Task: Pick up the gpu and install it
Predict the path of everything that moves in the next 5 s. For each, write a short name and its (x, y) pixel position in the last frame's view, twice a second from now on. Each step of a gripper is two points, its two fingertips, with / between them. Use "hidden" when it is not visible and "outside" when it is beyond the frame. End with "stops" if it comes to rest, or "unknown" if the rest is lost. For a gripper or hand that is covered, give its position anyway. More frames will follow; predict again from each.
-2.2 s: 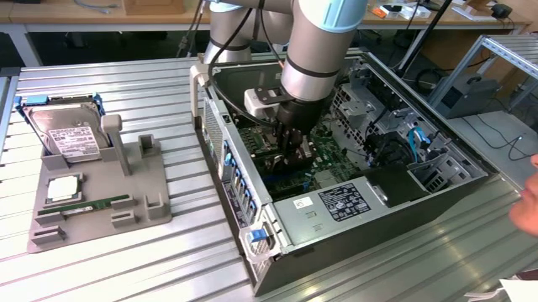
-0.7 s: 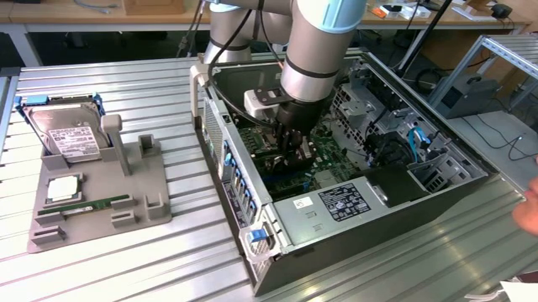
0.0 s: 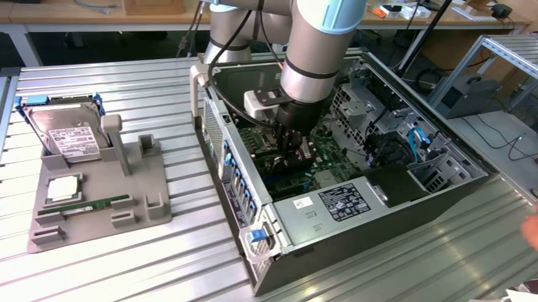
gripper: (279, 160)/(283, 167) (279, 161)/(283, 168) (279, 162)/(282, 168) (278, 160)/(283, 170) (278, 155)/(285, 170) (281, 141)/(289, 155) (287, 145)/(287, 145) (302, 142)/(302, 142) (315, 140)/(315, 140) stops

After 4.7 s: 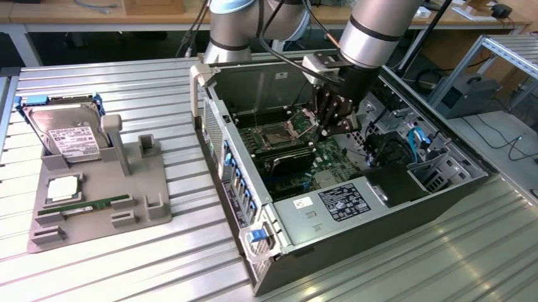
gripper: (318, 139)/(319, 139) (306, 142)/(306, 143) (283, 150)/(283, 150) (274, 155)/(274, 155) (272, 156)/(272, 156) (269, 158)/(270, 158) (269, 160)/(269, 160) (269, 161)/(269, 161) stops

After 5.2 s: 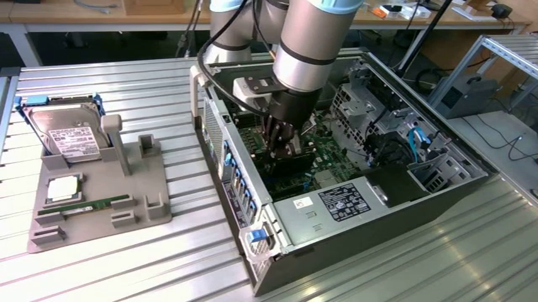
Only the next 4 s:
gripper: (270, 162)/(270, 162) (266, 157)/(266, 157) (266, 158)/(266, 159) (263, 160)/(263, 161) (261, 165)/(261, 165) (262, 164)/(262, 164) (272, 158)/(272, 158) (292, 154)/(292, 154) (312, 149)/(312, 149)

